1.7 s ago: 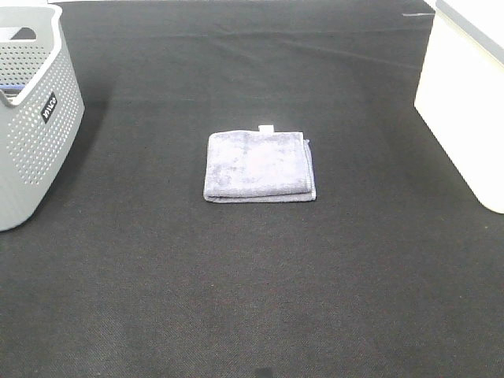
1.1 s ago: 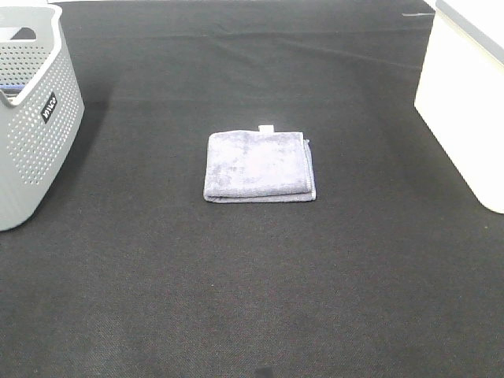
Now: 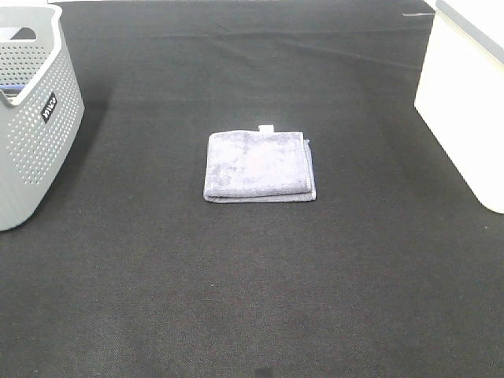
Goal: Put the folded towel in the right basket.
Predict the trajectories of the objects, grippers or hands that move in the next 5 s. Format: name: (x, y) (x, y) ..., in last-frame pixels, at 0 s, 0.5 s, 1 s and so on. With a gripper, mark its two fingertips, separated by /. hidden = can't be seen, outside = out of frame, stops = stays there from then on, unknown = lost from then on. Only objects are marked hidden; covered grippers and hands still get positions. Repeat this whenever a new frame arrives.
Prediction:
black robot gripper: outside outside outside outside outside outside outside outside (398, 38)/(457, 47) (328, 77)/(380, 81) (308, 116)/(355, 123)

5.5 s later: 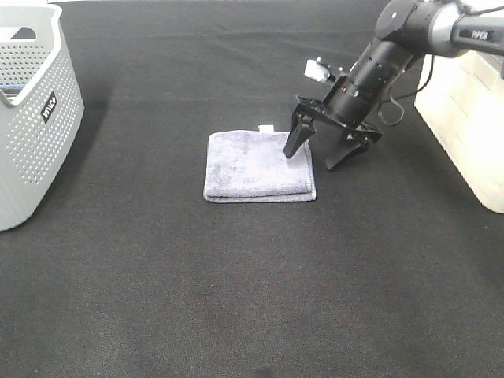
folded lavender towel: (260, 166) (260, 166) (268, 148) (287, 113) (375, 65) (465, 20) (500, 22) hidden hidden hidden hidden
black robot gripper: (287, 157)/(328, 168) (280, 161)/(313, 167) (282, 136)/(301, 139) (289, 93)/(294, 94) outside outside outside outside outside outside (477, 27)/(502, 35)

